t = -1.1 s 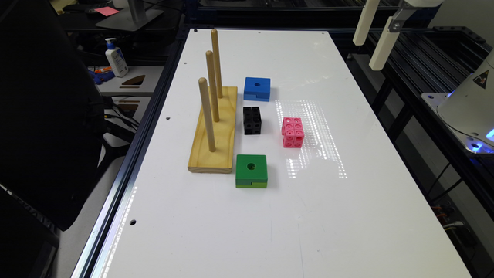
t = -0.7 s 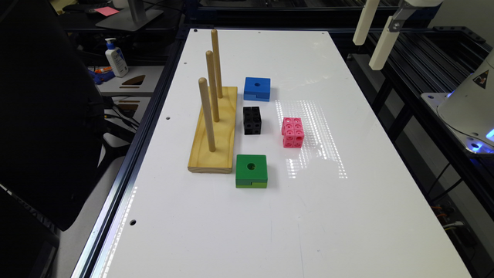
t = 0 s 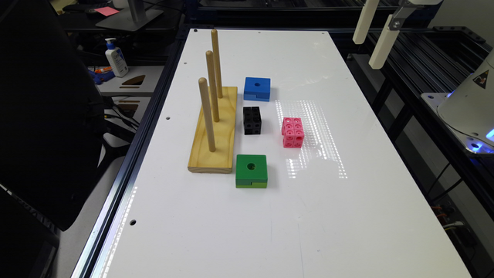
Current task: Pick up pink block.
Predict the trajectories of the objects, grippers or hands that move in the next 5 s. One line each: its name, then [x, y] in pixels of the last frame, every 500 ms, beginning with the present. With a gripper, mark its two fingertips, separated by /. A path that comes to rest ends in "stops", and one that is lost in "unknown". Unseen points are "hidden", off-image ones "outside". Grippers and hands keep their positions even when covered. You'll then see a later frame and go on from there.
white robot gripper: [376, 66]/[358, 42] [374, 65]/[357, 40] [364, 66]/[348, 42] [353, 66]/[338, 42] [343, 72]/[329, 46] [337, 83]/[323, 54] [329, 97]/[318, 68] [322, 115]/[311, 85] [318, 119]/[309, 90] [315, 122]/[307, 93] [311, 129]/[304, 100]

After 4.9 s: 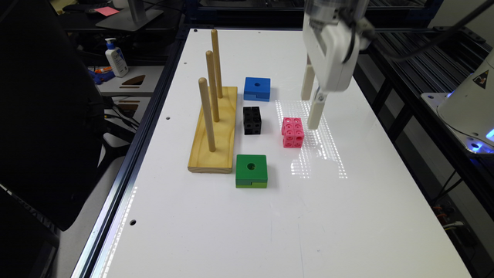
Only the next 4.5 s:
pink block: [293, 132] [293, 132] [293, 132] [293, 132] [293, 133] [293, 134] [294, 132] [295, 122] [296, 116] [300, 97]
white robot gripper: [313, 127]/[305, 98] [306, 137]/[299, 107] [303, 137]/[297, 108] [298, 147]/[293, 119] [297, 153]/[293, 125] [294, 152]/[291, 127] [294, 150]/[291, 124] [295, 141]/[292, 115] [297, 135]/[293, 110] [301, 117]/[296, 90]

